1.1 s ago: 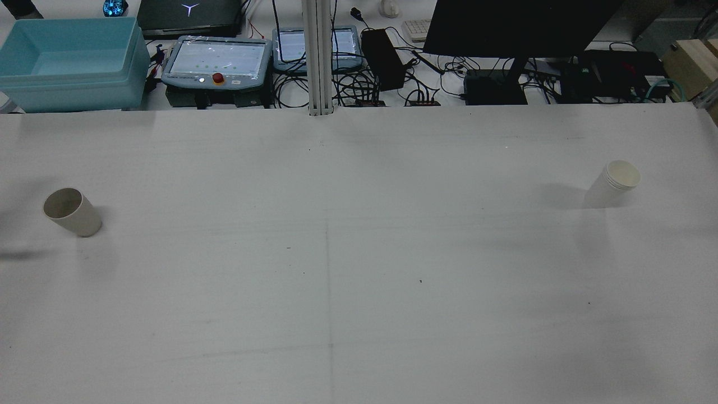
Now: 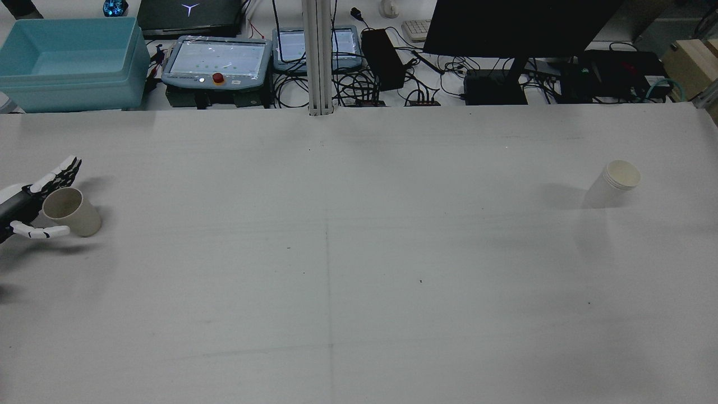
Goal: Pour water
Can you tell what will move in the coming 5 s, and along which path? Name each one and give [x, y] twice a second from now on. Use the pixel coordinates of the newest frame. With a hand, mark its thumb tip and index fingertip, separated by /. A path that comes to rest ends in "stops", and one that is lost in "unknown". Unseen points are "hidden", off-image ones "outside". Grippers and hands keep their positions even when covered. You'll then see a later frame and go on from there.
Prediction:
beige cup: [73, 212] [78, 205] [83, 199] [88, 190] [99, 174] [98, 174] [99, 172] [100, 171] [127, 150] [191, 133] [266, 172]
stacked white paper cups: [611, 184] [611, 184] [611, 184] [612, 184] [613, 184] [612, 184] [610, 182] [607, 180] [609, 130] [601, 42] [571, 0]
left robot hand: [70, 229]/[76, 158] [80, 219]/[87, 166] [90, 208]/[99, 173] [98, 198]/[108, 172] [109, 178]/[119, 155] [109, 177]/[118, 155] [110, 176]/[119, 154] [111, 176]/[120, 153] [138, 154]/[147, 132] [205, 141]/[214, 114] [283, 192]/[291, 158]
right robot hand: outside outside outside outside [673, 179]/[661, 137] [630, 199]/[620, 159] [614, 195]/[609, 160] [598, 191]/[597, 162] [587, 140]/[590, 115] [585, 68]/[589, 44] outside

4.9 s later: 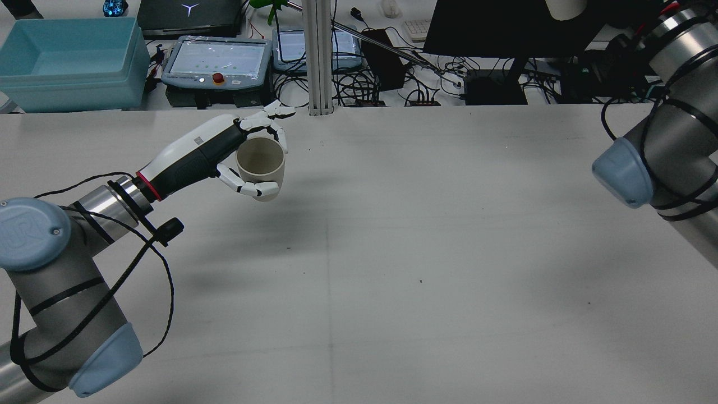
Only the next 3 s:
beige cup: [260, 167] [292, 191] [294, 180] [295, 170] [218, 177] [81, 198] [6, 217]
stacked white paper cups: [571, 0] hidden hidden [376, 104] [452, 105] [584, 107] [663, 121]
left robot hand: [277, 186]/[286, 153] [307, 214]/[314, 180] [309, 201]/[317, 166] [312, 188]/[319, 153] [231, 192]/[238, 157] [89, 210]/[96, 175] [12, 230]/[18, 195]
right robot hand: outside outside outside [369, 144]/[355, 84] [440, 135]/[431, 87] [564, 119]/[565, 92] [638, 124]/[644, 106]

